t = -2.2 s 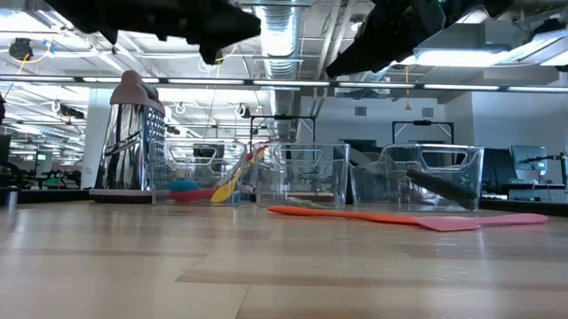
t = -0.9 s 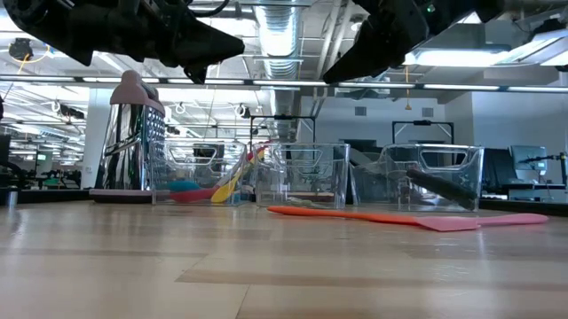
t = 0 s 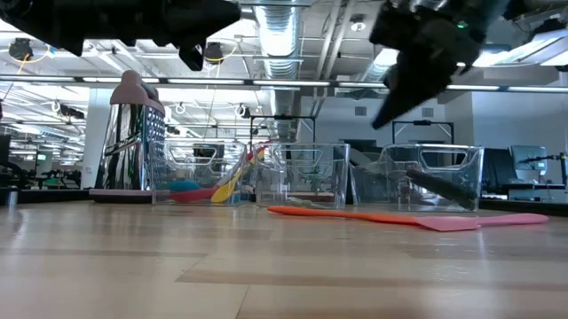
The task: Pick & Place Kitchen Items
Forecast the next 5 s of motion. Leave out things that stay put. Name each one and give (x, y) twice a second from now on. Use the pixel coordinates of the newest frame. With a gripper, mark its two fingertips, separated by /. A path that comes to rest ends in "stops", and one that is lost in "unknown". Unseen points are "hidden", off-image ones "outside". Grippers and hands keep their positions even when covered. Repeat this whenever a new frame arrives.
robot's left gripper: (240, 13)/(239, 11) (241, 25)/(240, 23) (231, 50)/(231, 48) (253, 33)/(252, 31) (334, 75)/(334, 74) (335, 82)/(336, 80) (335, 82)/(336, 80) (336, 116)/(336, 116) (369, 130)/(369, 130) (375, 157)/(375, 157) (412, 197)/(412, 197)
robot's right gripper: (372, 126)/(372, 126) (457, 140)/(457, 140) (511, 198)/(511, 198) (468, 199)/(468, 199) (459, 218)/(459, 218) (485, 234)/(485, 234) (478, 232)/(478, 232) (472, 230)/(472, 230) (470, 230)/(470, 230) (465, 226)/(465, 226) (464, 226)/(464, 226)

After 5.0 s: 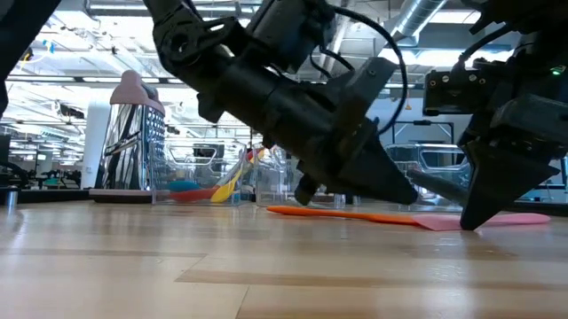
pink silicone spatula: (481, 221) (481, 221) (481, 221) (481, 221) (491, 221) stops
robot's left gripper: (412, 197)/(412, 197) (403, 210)/(407, 207) (397, 210)/(412, 200) (436, 219)/(451, 207) (398, 222)/(411, 216) (404, 206)/(416, 198) (405, 204)/(417, 196) (406, 202)/(418, 194) (399, 213)/(410, 203) (401, 211)/(412, 201) (407, 215)/(419, 205)
robot's right gripper: (464, 226)/(464, 226) (463, 226)/(463, 226) (463, 225)/(463, 225) (464, 224)/(464, 224) (468, 225)/(468, 225) (454, 217)/(454, 217) (454, 225)/(454, 225) (448, 226)/(448, 226) stops

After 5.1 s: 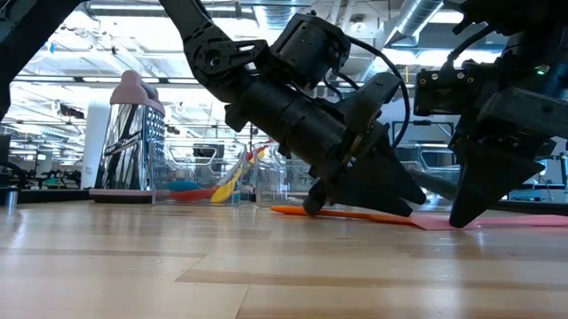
pink silicone spatula: (493, 221) (493, 221) (493, 221) (493, 221) (493, 221) (493, 221) (498, 218) (504, 214) (509, 212) stops
robot's left gripper: (409, 219)/(420, 209) (407, 223)/(416, 217) (408, 222)/(417, 218) (408, 218)/(418, 214) (418, 209)/(427, 204) (411, 211)/(420, 207) (419, 232)/(429, 228) (429, 224)/(429, 224) (434, 198)/(434, 198) stops
robot's right gripper: (449, 228)/(449, 228) (449, 228)/(449, 228) (449, 228)/(449, 228) (453, 229)/(453, 229) (453, 229)/(453, 229) (453, 229)/(453, 229) (452, 229)/(452, 229) (452, 229)/(452, 229) (473, 210)/(471, 210) (526, 173)/(508, 170) (561, 235)/(520, 219)

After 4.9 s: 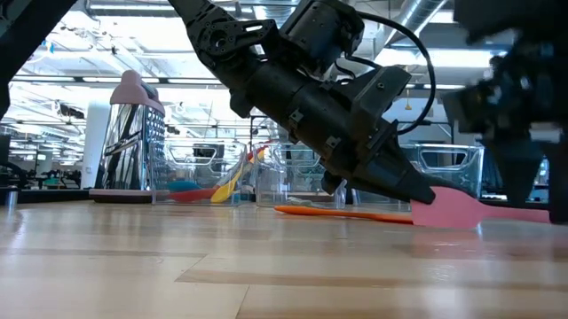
pink silicone spatula: (509, 213) (509, 213) (508, 212) (492, 192) (454, 141) (412, 87) (395, 88) (395, 121) (399, 146) (404, 165) (408, 179)
robot's left gripper: (432, 197)/(432, 197) (431, 197)/(431, 197) (432, 184)/(433, 184) (437, 36)/(437, 35) (338, 49)/(338, 49) (258, 28)/(258, 27) (246, 29)/(246, 29) stops
robot's right gripper: (558, 223)/(517, 208) (549, 238)/(539, 234) (540, 236)/(539, 235) (539, 232)/(537, 231) (462, 144)/(462, 144) (413, 102)/(413, 102) (392, 90)/(392, 90) (392, 129)/(393, 129) (406, 165)/(407, 165) (400, 161)/(413, 157) (380, 93)/(387, 101)

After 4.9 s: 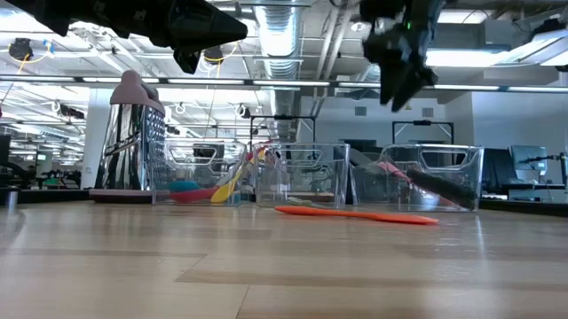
orange silicone spatula: (357, 214) (357, 214) (357, 214) (357, 214) (357, 214) (356, 215) (353, 215) (346, 217) stops
robot's left gripper: (246, 30)/(246, 30) (246, 30)/(246, 30) (246, 30)/(246, 30) (258, 91)/(258, 91) (260, 101)/(260, 101) (260, 101)/(260, 101) (261, 102)/(261, 102) (261, 102)/(261, 102) (259, 102)/(259, 102) (266, 113)/(266, 113) (327, 103)/(327, 102)
robot's right gripper: (382, 107)/(392, 114) (405, 71)/(404, 75) (433, 103)/(433, 104) (400, 118)/(400, 118) (348, 188)/(348, 188) (322, 205)/(322, 205) (315, 214)/(315, 214) (301, 210)/(301, 210) (311, 190)/(311, 190) (385, 172)/(385, 172) (431, 185)/(431, 185)

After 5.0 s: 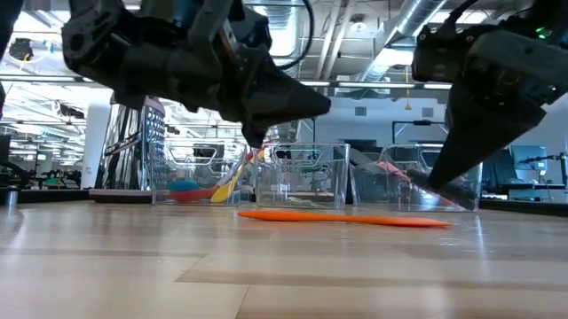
orange silicone spatula: (343, 218) (343, 218) (343, 218) (343, 218) (344, 221) (344, 222) (340, 223) (337, 225) (333, 226) stops
robot's left gripper: (327, 103)/(327, 102) (292, 185)/(292, 184) (274, 214)/(274, 214) (274, 215)/(274, 215) (278, 213)/(278, 213) (279, 211)/(279, 211) (280, 210)/(280, 210) (290, 199)/(290, 199) (292, 195)/(292, 195) (316, 157)/(316, 157) (342, 187)/(342, 187)
robot's right gripper: (431, 185)/(431, 185) (427, 193)/(427, 193) (406, 192)/(406, 192) (400, 232)/(400, 232) (396, 226)/(396, 226) (367, 202)/(367, 202) (373, 229)/(373, 229) (353, 220)/(353, 220) (370, 198)/(370, 198) (381, 199)/(381, 199) (381, 200)/(381, 200)

